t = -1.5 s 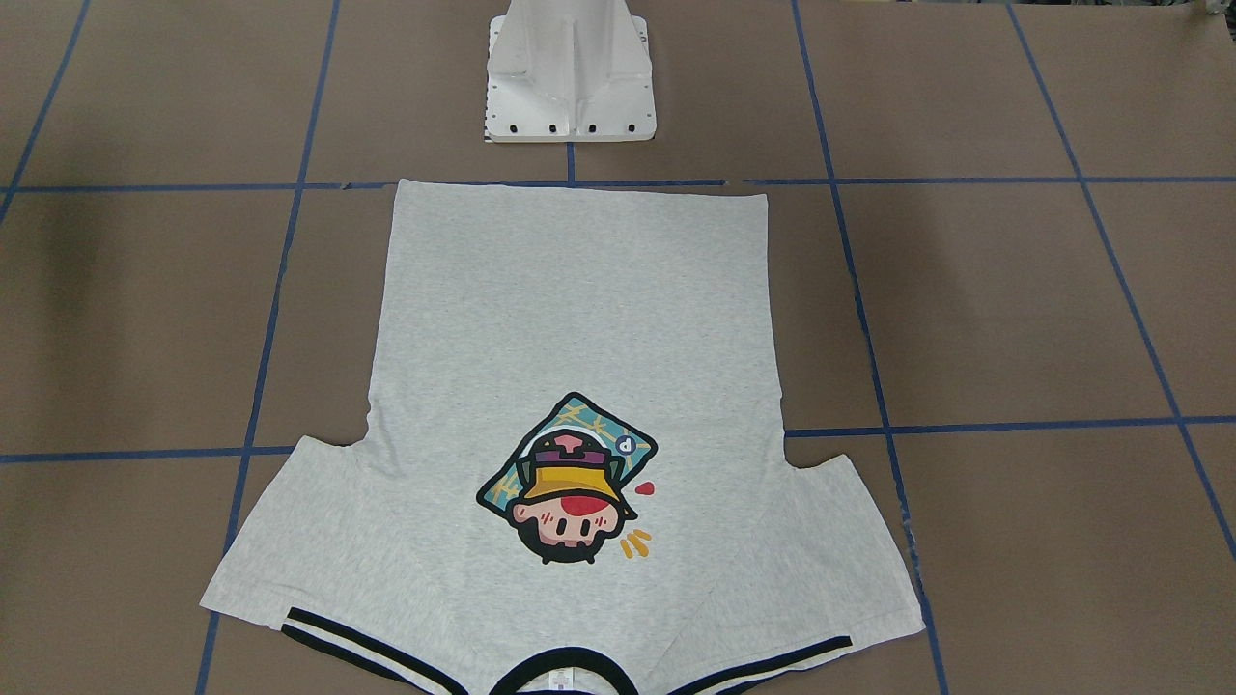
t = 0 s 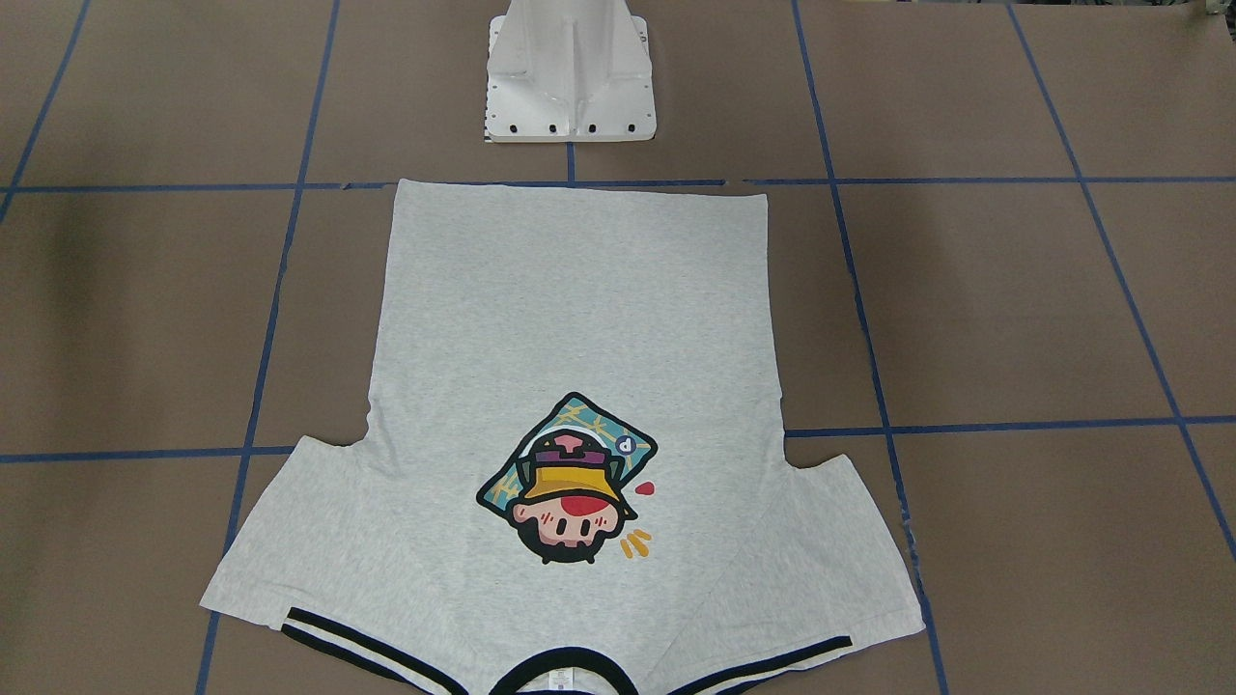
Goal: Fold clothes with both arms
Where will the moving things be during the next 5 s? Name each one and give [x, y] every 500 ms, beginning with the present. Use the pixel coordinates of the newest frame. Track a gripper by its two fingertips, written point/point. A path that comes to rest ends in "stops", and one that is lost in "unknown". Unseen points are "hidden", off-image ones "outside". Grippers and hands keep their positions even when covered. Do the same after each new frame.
robot's right gripper: outside outside outside outside [32, 356]/outside [131, 496]/[49, 494] [200, 579]/[130, 570] [230, 615]/[169, 598] [237, 610]/[184, 592] [227, 606]/[195, 595] [216, 602]/[216, 602]

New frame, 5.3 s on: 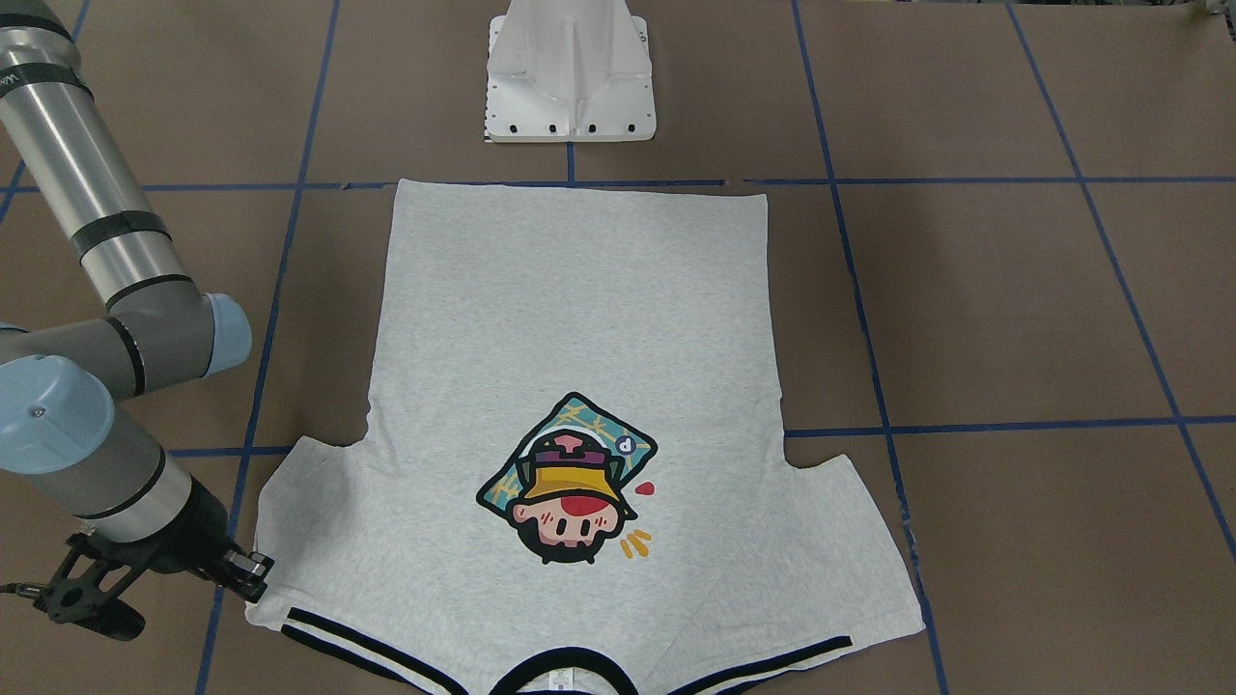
robot's left gripper: outside outside outside outside outside/[1153, 366] [993, 512]/[924, 497] [961, 591]/[893, 584] [933, 604]/[889, 600] [921, 605]/[893, 602] [898, 607]/[898, 607] [816, 593]/[816, 593]
robot's right gripper: [254, 594]/[254, 594] [414, 577]/[414, 577] [423, 627]/[423, 627] [457, 636]/[415, 621] [453, 598]/[379, 576] [375, 518]/[307, 501] [299, 447]/[237, 435] [270, 433]/[211, 423] [265, 432]/[206, 423] [258, 434]/[199, 424] [255, 437]/[196, 426]

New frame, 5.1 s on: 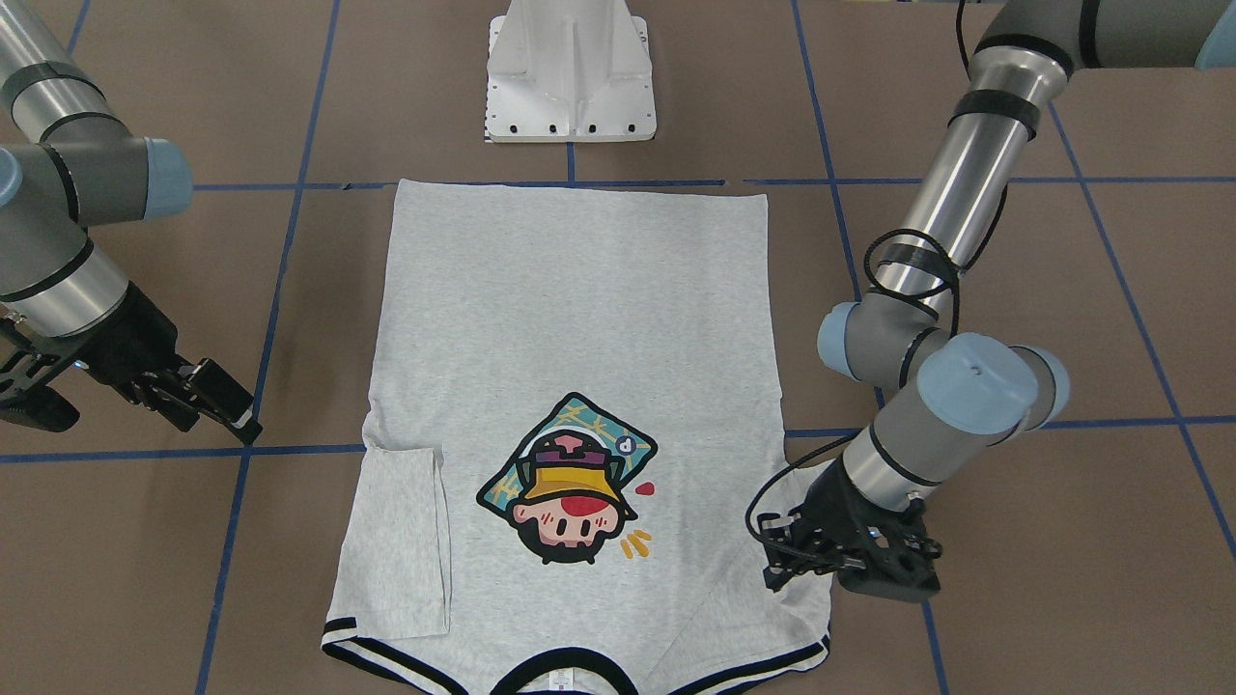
robot's left gripper: [775, 584]/[774, 584] [704, 595]/[704, 595] [711, 610]/[700, 609] [727, 602]/[666, 599] [734, 487]/[663, 476] [769, 342]/[703, 319] [794, 284]/[730, 259] [778, 270]/[715, 242] stops
robot's right gripper: [254, 437]/[196, 426] [256, 441]/[197, 429] [259, 448]/[200, 435] [271, 435]/[213, 421] [351, 327]/[291, 308] [399, 218]/[346, 198] [420, 189]/[378, 165] [424, 199]/[387, 174] stops

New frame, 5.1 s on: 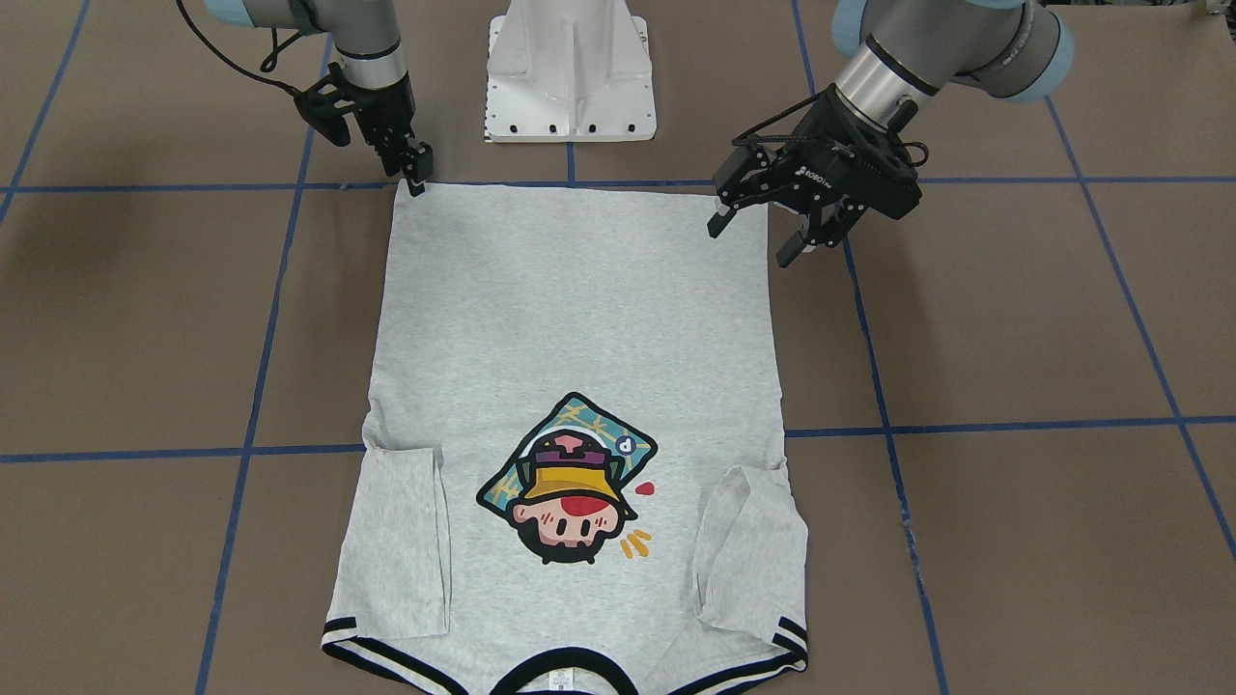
robot's left gripper: [775, 265]/[712, 236] [778, 265]/[715, 236] [762, 248]/[702, 227] [729, 188]/[677, 182] [746, 173]/[698, 179] [768, 183]/[721, 195] [780, 192]/[735, 207] [779, 193]/[738, 207] [771, 198]/[746, 207] [751, 198]/[751, 198] [733, 162]/[733, 162]
robot's right gripper: [418, 195]/[393, 174] [407, 187]/[406, 185] [413, 176]/[413, 176] [419, 158]/[419, 157] [415, 162]/[414, 161] [413, 165]/[413, 165] [412, 166]/[412, 166] [413, 166]/[413, 165] [413, 166]/[413, 166] [412, 166]/[412, 166] [398, 157]/[398, 156]

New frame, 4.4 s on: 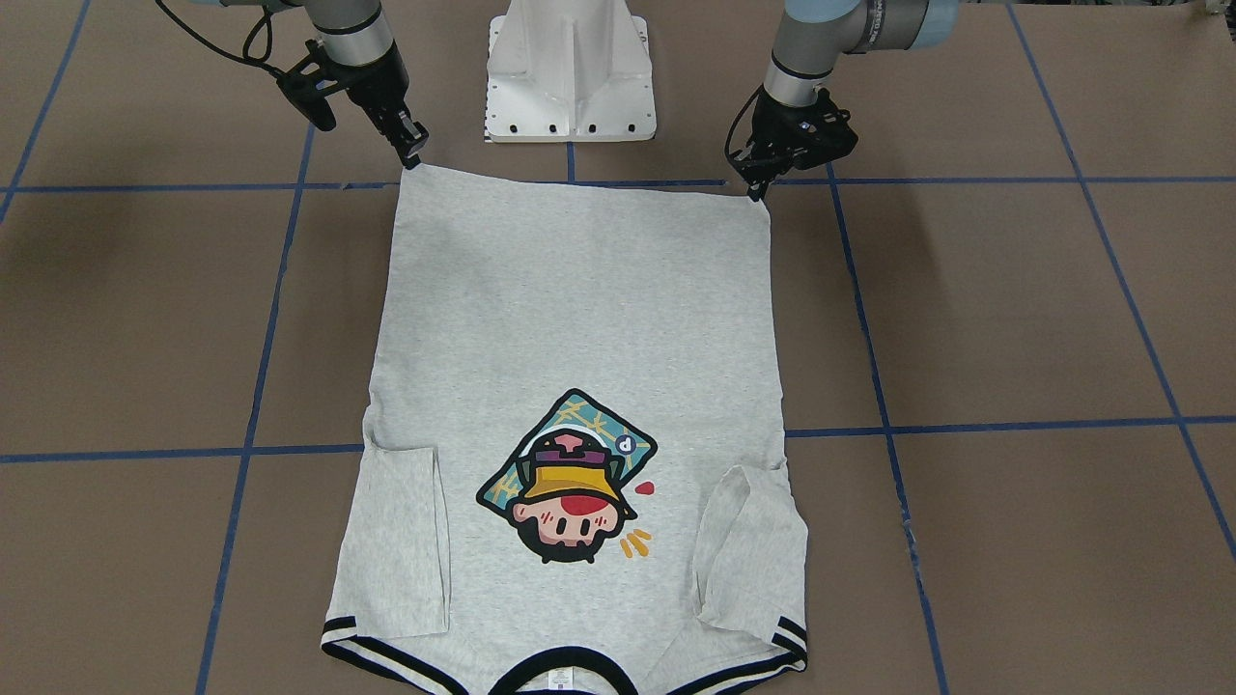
grey cartoon-print T-shirt: [574, 446] [566, 427] [558, 409] [555, 420] [557, 461] [558, 492] [559, 498] stops
robot's left gripper: [753, 200]/[753, 201] [736, 168]/[735, 168] [721, 130]/[721, 131] [716, 127]/[716, 127] [743, 251]/[742, 251] [795, 361]/[794, 361] [812, 455]/[811, 455] [801, 534]/[800, 534] [815, 556]/[804, 558] [853, 563]/[818, 567] [854, 535]/[817, 537]
robot's right gripper: [413, 166]/[412, 166] [402, 160]/[401, 160] [375, 130]/[375, 129] [361, 143]/[361, 143] [354, 276]/[353, 275] [316, 415]/[315, 415] [305, 496]/[304, 495] [321, 549]/[320, 548] [304, 570]/[298, 566] [320, 561]/[291, 543] [364, 428]/[334, 411]

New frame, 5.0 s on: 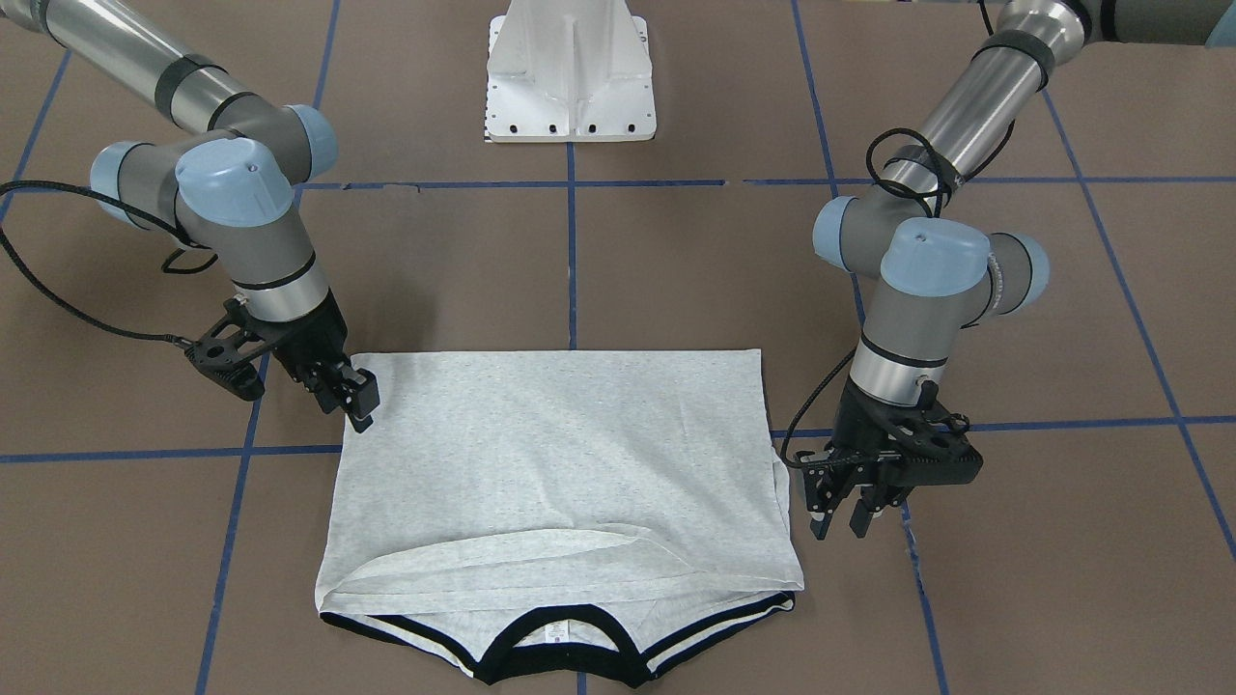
grey cartoon-print T-shirt: [560, 506] [560, 506] [560, 506] [547, 474] [522, 410] [497, 347] [477, 287] [469, 251] stops
robot's left gripper: [854, 535]/[817, 537] [850, 527]/[813, 528] [850, 527]/[812, 528] [853, 517]/[814, 518] [842, 499]/[804, 498] [809, 437]/[773, 433] [762, 358]/[729, 354] [736, 274]/[688, 271] [711, 238]/[662, 239] [709, 242]/[662, 248] [703, 247]/[657, 254]
robot's right gripper: [363, 429]/[334, 412] [368, 384]/[340, 365] [375, 373]/[347, 355] [367, 364]/[363, 362] [363, 330]/[363, 330] [381, 195]/[381, 195] [389, 55]/[389, 55] [401, 85]/[367, 64] [386, 172]/[338, 138] [359, 229]/[307, 194] [358, 240]/[304, 206]

